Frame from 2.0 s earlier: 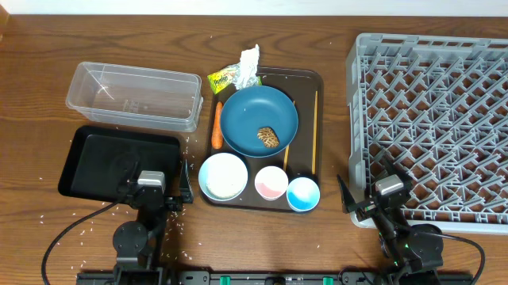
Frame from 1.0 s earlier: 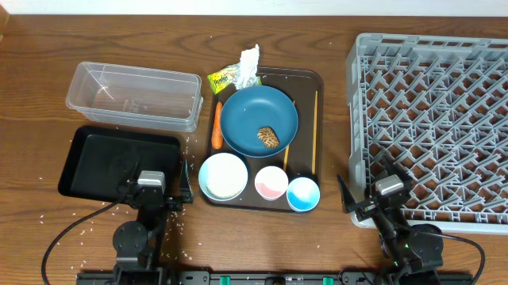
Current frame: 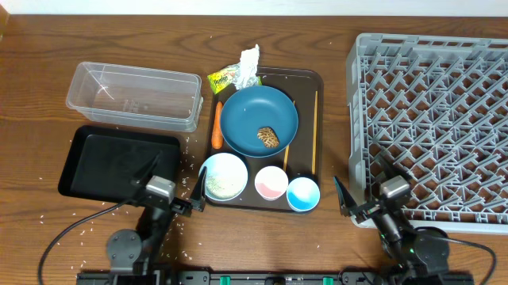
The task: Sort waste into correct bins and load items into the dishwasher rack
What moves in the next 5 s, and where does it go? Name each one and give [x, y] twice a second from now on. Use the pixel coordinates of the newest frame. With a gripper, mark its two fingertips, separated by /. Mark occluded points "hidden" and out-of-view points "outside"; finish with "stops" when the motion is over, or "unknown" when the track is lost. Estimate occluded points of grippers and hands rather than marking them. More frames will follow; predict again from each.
pink cup: [271, 183] [271, 183] [271, 183] [271, 183] [271, 183] [271, 185] [257, 163] [258, 129] [270, 135] [290, 133] [391, 116]
robot's left gripper: [161, 152]/[203, 167] [144, 127]/[190, 133] [172, 114]/[210, 111] [212, 155]/[243, 161] [251, 177]/[269, 185] [259, 183]/[260, 184] [233, 158]/[234, 158] [257, 122]/[257, 123] [263, 132]/[263, 132] [262, 119]/[266, 132] [251, 108]/[260, 121]
robot's right gripper: [336, 176]/[375, 156] [347, 151]/[390, 135] [330, 130]/[368, 120] [356, 122]/[395, 133] [378, 130]/[415, 151] [377, 133]/[416, 154] [366, 127]/[405, 139] [307, 131]/[325, 105] [271, 165]/[275, 121] [274, 156]/[279, 127] [386, 124]/[414, 123]

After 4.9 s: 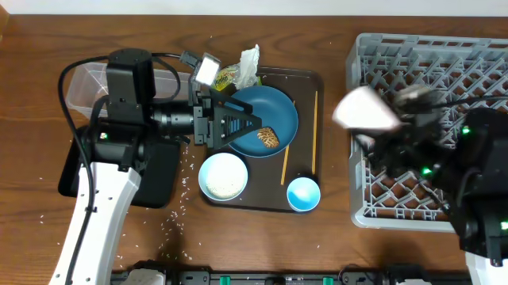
pink cup: [366, 115] [494, 121] [461, 156] [458, 154] [455, 153] [453, 152] [453, 152] [453, 152] [450, 156] [446, 161] [446, 161]
robot's left gripper: [252, 108]/[260, 121] [251, 108]/[260, 121] [251, 108]/[260, 121] [250, 110]/[260, 121] [233, 148]/[260, 155] [225, 156]/[255, 166] [224, 156]/[254, 166] [224, 155]/[253, 165] [224, 155]/[253, 165] [223, 156]/[254, 167] [252, 182]/[280, 198]
robot's right gripper: [356, 129]/[382, 119] [482, 126]/[506, 148] [468, 145]/[484, 173] [459, 134]/[475, 159] [446, 116]/[467, 131] [486, 123]/[486, 123] [462, 159]/[462, 159] [487, 123]/[487, 123] [470, 140]/[470, 140] [451, 141]/[453, 143] [426, 111]/[451, 126]

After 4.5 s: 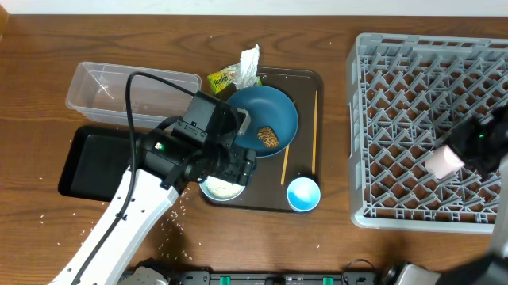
light blue cup: [303, 194] [303, 194] [302, 194] [298, 195] [289, 164] [281, 134] [288, 132] [345, 117] [456, 121] [502, 165] [494, 180]
robot's left gripper: [223, 156]/[254, 167] [252, 182]/[280, 198] [273, 181]/[299, 196] [287, 188]/[288, 189] [251, 135]/[252, 135] [265, 127]/[266, 128] [268, 130]/[269, 131] [256, 112]/[265, 121] [248, 106]/[257, 113] [248, 109]/[257, 115] [247, 111]/[257, 116]
robot's right gripper: [451, 141]/[453, 143] [426, 111]/[451, 126] [423, 116]/[446, 132] [422, 119]/[444, 134] [389, 129]/[411, 133] [308, 155]/[317, 121] [282, 160]/[282, 133] [332, 126]/[344, 110] [476, 123]/[494, 139] [501, 160]/[506, 182] [496, 160]/[497, 187]

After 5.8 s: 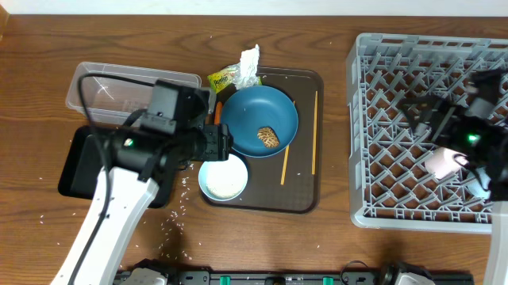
dark blue plate: [259, 121] [259, 121] [259, 121] [259, 121] [264, 120] [268, 122] [270, 126] [257, 123] [182, 146] [107, 170] [102, 162]
brown mushroom scrap: [268, 137] [268, 137] [268, 137] [268, 137] [273, 136] [277, 138] [279, 143] [267, 141] hidden hidden [143, 182]
wooden chopstick: [288, 142] [288, 142] [288, 142] [288, 142] [291, 143] [299, 146] [310, 151] stops
robot's left gripper: [203, 141]/[230, 142] [204, 138]/[230, 138] [214, 134]/[239, 137] [219, 133]/[238, 135] [229, 133]/[244, 132] [229, 131]/[238, 130] [233, 129]/[234, 129] [215, 120]/[216, 120] [131, 140]/[132, 140] [60, 174]/[61, 173] [74, 156]/[75, 156]
robot's right gripper: [398, 104]/[425, 114] [366, 108]/[402, 114] [356, 110]/[390, 115] [352, 113]/[385, 117] stops

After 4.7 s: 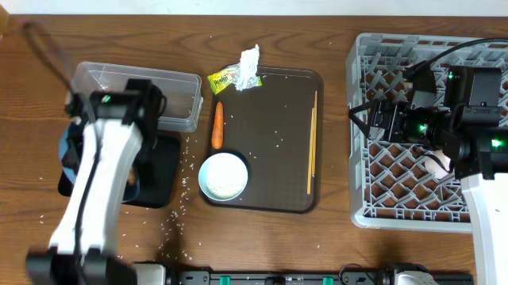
dark blue plate: [99, 162] [103, 162] [173, 97] [225, 107] [258, 113] [296, 106] [429, 72] [484, 77] [496, 85] [503, 90] [495, 91]
brown mushroom scrap: [127, 176] [153, 187] stops
robot's left gripper: [66, 162]/[67, 162] [73, 156]/[74, 156] [122, 110]/[123, 110] [180, 107]/[182, 107] [201, 106]/[202, 107] [180, 101]/[231, 106] [180, 103]/[231, 109] [179, 107]/[230, 113] [179, 110]/[229, 117] [177, 116]/[228, 122] [177, 119]/[227, 125]
robot's right gripper: [352, 113]/[384, 116] [352, 113]/[385, 117] [338, 97]/[360, 91] [281, 111]/[300, 96] [291, 93]/[292, 92] [326, 93]/[326, 93] [506, 59]/[506, 59] outside outside outside outside

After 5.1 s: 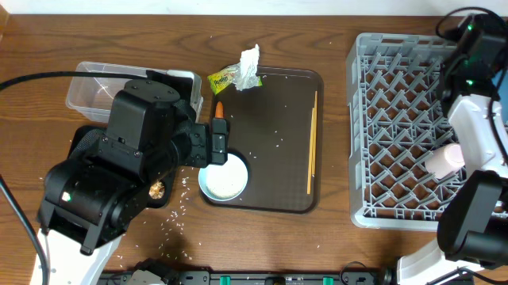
dark blue plate: [492, 91] [449, 78] [439, 80] stops
wooden chopstick: [310, 151] [310, 151] [310, 151] [310, 151] [310, 151] [308, 150] [299, 141] [317, 117] [383, 104] hidden hidden
robot's left gripper: [176, 119]/[227, 125] [176, 122]/[226, 128] [174, 122]/[224, 131] [101, 140]/[163, 139] [96, 149]/[158, 148] stops
robot's right gripper: [502, 56]/outside [422, 38]/[459, 13] [434, 52]/[479, 34] [311, 113]/[334, 108] [297, 147]/[306, 148] [302, 157]/[311, 157] [297, 151]/[297, 151] [320, 118]/[320, 118] [377, 116]/[380, 116] [322, 120]/[332, 119] [308, 140]/[317, 141]

